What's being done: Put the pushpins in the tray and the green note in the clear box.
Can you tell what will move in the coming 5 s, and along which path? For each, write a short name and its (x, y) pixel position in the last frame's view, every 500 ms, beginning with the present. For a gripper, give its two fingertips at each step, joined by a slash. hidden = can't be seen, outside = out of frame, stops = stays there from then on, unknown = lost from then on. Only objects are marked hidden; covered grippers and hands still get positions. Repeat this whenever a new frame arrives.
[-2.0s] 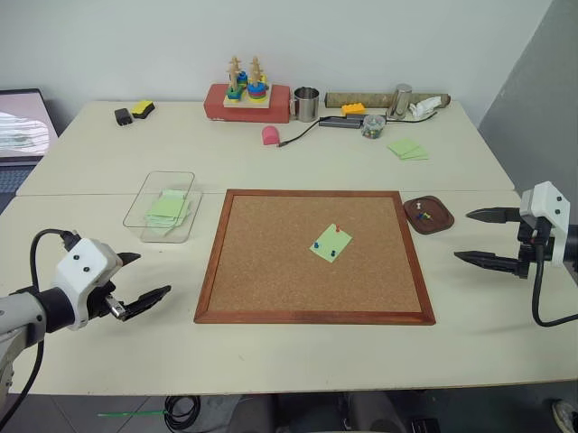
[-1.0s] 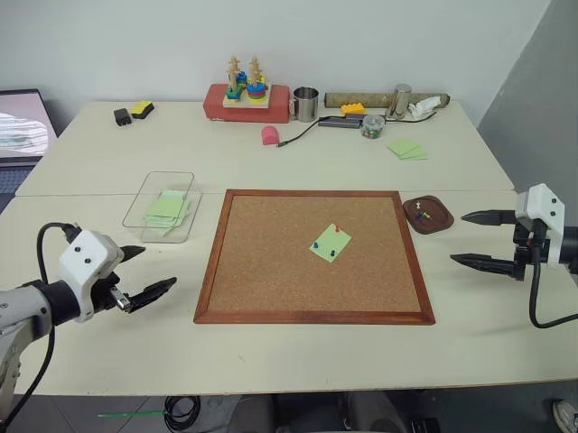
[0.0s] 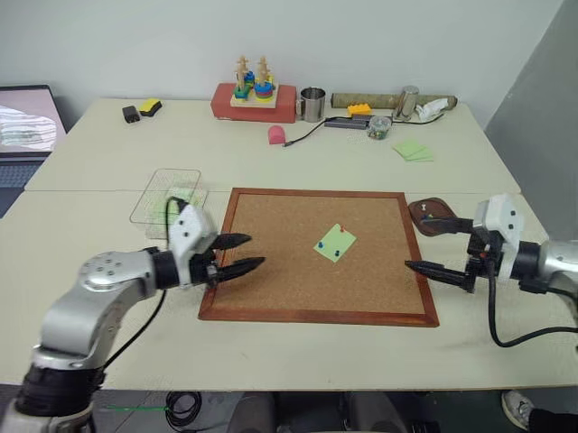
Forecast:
red pushpin: (342, 229) (342, 229) (343, 230) (341, 230) (341, 230) (345, 222) (373, 218) (428, 221) (430, 226) hidden (431, 226)
left gripper: (252, 237)/(266, 259) (293, 256)/(294, 259) (294, 257)/(296, 260) stops
right gripper: (421, 221)/(405, 262) (378, 210)/(358, 241) (357, 212)/(337, 235) (349, 218)/(336, 234) (340, 228)/(338, 231) (344, 219)/(341, 223) (373, 215)/(371, 219) (430, 216)/(426, 221) (429, 214)/(418, 228) (394, 212)/(377, 240) (350, 242)/(338, 268)

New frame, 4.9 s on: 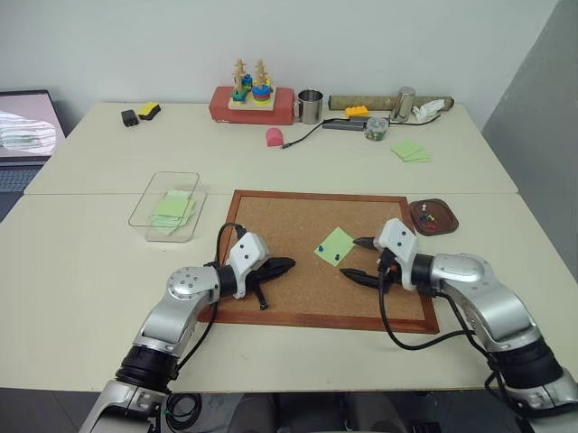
blue pushpin: (337, 257) (336, 258) (336, 258) (348, 237) (424, 210) (445, 215) (446, 214) hidden (446, 214) stops
blue pushpin: (321, 249) (321, 249) (321, 249) (321, 249) (321, 249) (321, 249) (321, 249) (321, 249) (321, 249) (320, 243) (318, 233)
green note: (335, 246) (335, 246) (335, 246) (335, 246) (335, 246) (335, 246) (335, 246) (335, 246) (335, 246) (335, 240) (335, 231)
right gripper: (352, 241)/(340, 270) (339, 245)/(331, 262) (334, 255)/(332, 258) (347, 235)/(345, 238) (424, 208)/(421, 211) (445, 208)/(439, 216) (442, 188)/(423, 218) (386, 203)/(368, 226) (335, 229)/(322, 250) (321, 234)/(313, 246) (317, 228)/(313, 234)

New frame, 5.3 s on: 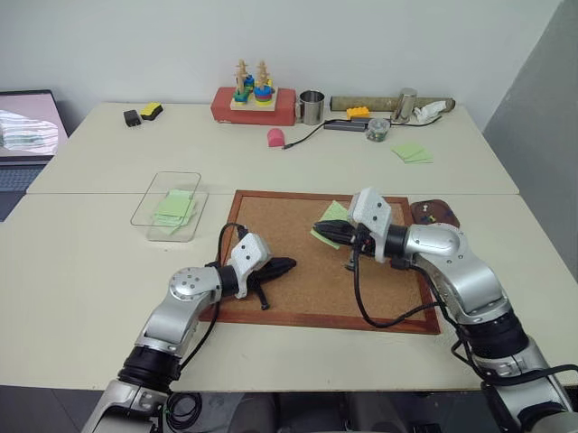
blue pushpin: (317, 226) (327, 244) (322, 254) (323, 251) (331, 241) (340, 230) (408, 217) (444, 222) (449, 224) hidden hidden
green note: (335, 225) (345, 231) (337, 233) (331, 235) (324, 238) (317, 240) (317, 238) (319, 236) (302, 218) (253, 205) (198, 194)
left gripper: (295, 261)/(297, 263) (287, 243)/(296, 252) (312, 225)/(322, 233) (326, 234)/(331, 238) (320, 233)/(324, 236) (314, 233)/(317, 235) (314, 230)/(316, 233) (317, 229)/(319, 232) (299, 211)/(302, 213) (253, 196)/(256, 198) (200, 183)/(204, 184)
right gripper: (315, 225)/(313, 227) (325, 242)/(324, 246) (320, 252)/(319, 255) (320, 250)/(320, 253) (329, 239)/(328, 242) (337, 228)/(337, 232) (407, 215)/(405, 218) (445, 214)/(436, 223) (445, 172)/(425, 194) (412, 167)/(394, 194) (372, 173)/(359, 203)

